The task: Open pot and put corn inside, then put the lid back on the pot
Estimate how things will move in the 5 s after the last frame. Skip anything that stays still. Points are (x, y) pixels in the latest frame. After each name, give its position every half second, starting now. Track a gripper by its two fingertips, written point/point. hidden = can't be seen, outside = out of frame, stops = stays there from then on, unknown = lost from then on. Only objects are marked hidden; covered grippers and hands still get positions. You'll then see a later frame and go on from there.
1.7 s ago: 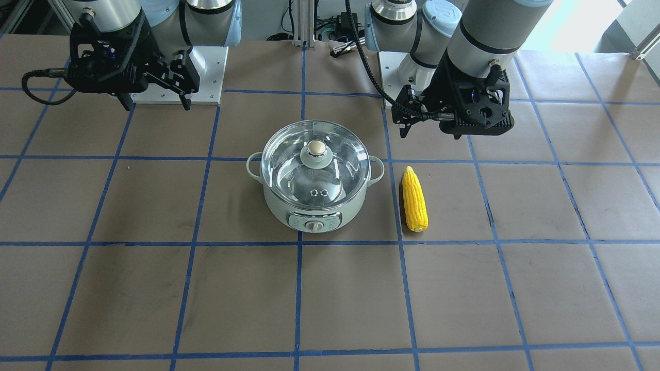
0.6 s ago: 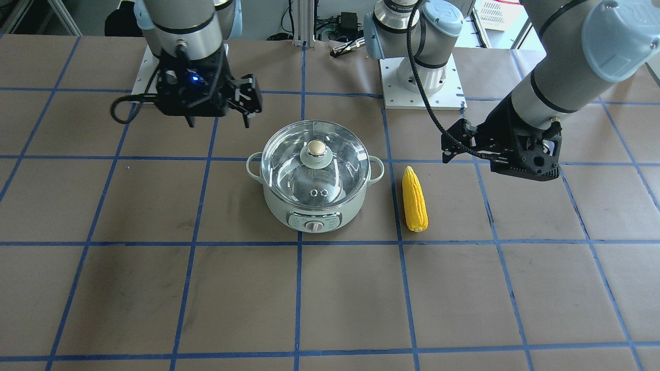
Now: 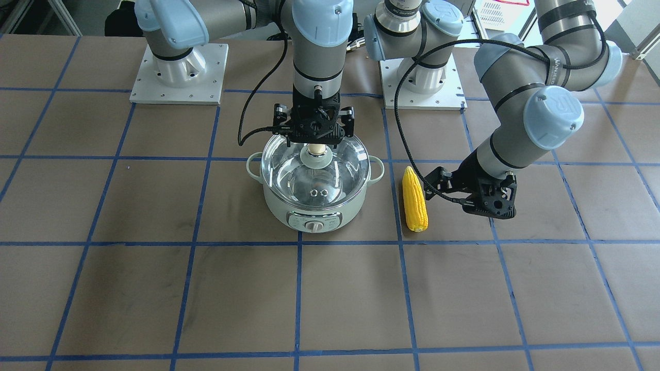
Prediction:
glass pot lid: (315, 162) (315, 162) (315, 162) (314, 160) (308, 148) (272, 142) (191, 145) (166, 139) (163, 130) (162, 133) (162, 137)
yellow corn cob: (415, 199) (415, 199) (415, 199) (415, 199) (415, 199) (424, 190) (448, 168) (418, 150) (368, 135) (349, 150) (329, 166)
robot's left gripper: (466, 202)/(429, 196) (458, 210)/(423, 204) (450, 207)/(417, 202) (439, 201)/(408, 196) (428, 202)/(399, 198) (421, 202)/(406, 199) (444, 178)/(431, 176) (430, 137)/(414, 137) (364, 138)/(349, 137) (347, 162)/(334, 163) (332, 161)/(319, 162)
robot's right gripper: (332, 149)/(290, 147) (332, 153)/(293, 150) (333, 157)/(297, 153) (326, 158)/(305, 156) (328, 145)/(306, 143) (287, 130)/(262, 128) (190, 134)/(163, 133) (174, 120)/(146, 118) (173, 117)/(145, 115) (174, 122)/(146, 120) (175, 124)/(147, 121)

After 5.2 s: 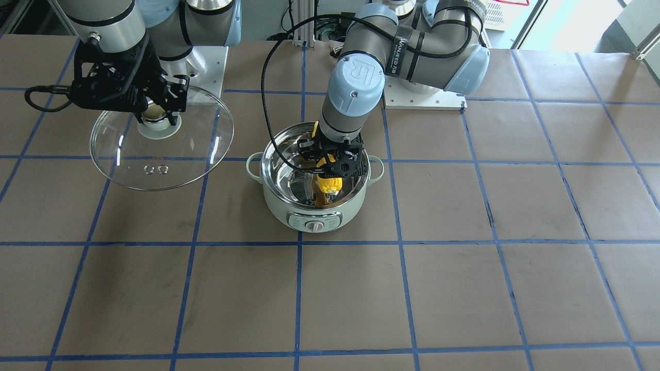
glass pot lid: (162, 137) (164, 137) (165, 136) (174, 137) (238, 149) (302, 160) (314, 163) stops
yellow corn cob: (326, 168) (323, 172) (319, 177) stops
robot's left gripper: (330, 161)/(317, 162) (331, 169)/(310, 171) (338, 169)/(301, 172) (354, 155)/(313, 155) (456, 132)/(409, 134) (505, 114)/(453, 119) (505, 126)/(454, 130) stops
robot's right gripper: (175, 124)/(147, 121) (175, 125)/(147, 122) (175, 125)/(147, 123) (192, 121)/(164, 119) (281, 138)/(256, 135) (327, 155)/(305, 152) (334, 158)/(313, 155) (332, 159)/(311, 156) stops

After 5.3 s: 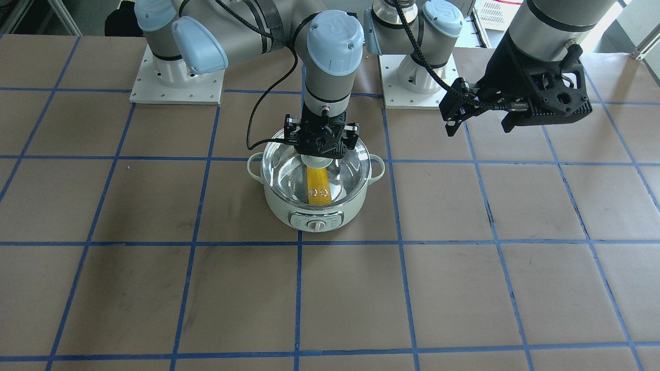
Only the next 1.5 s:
robot's right gripper: (334, 158)/(301, 153) (327, 148)/(284, 145) (217, 130)/(163, 128) (183, 118)/(127, 118)

